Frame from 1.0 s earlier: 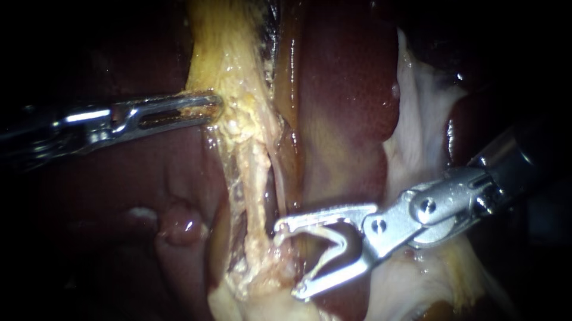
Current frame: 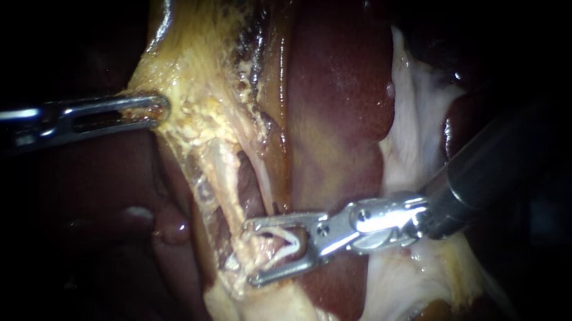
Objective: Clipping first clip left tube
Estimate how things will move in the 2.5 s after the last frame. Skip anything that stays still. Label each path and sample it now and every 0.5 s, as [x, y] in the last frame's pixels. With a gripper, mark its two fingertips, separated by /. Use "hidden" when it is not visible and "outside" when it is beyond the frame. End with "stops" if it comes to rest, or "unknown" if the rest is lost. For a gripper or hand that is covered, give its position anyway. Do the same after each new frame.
white surgical clip: [274, 247] [266, 231] [251, 226] [244, 261] [226, 267] [221, 259]
right gripper: [245, 225]/[251, 282] [242, 210]/[246, 261] [235, 200]/[222, 263] [213, 243]/[223, 295] [196, 251]/[208, 299] [192, 258]/[197, 269]

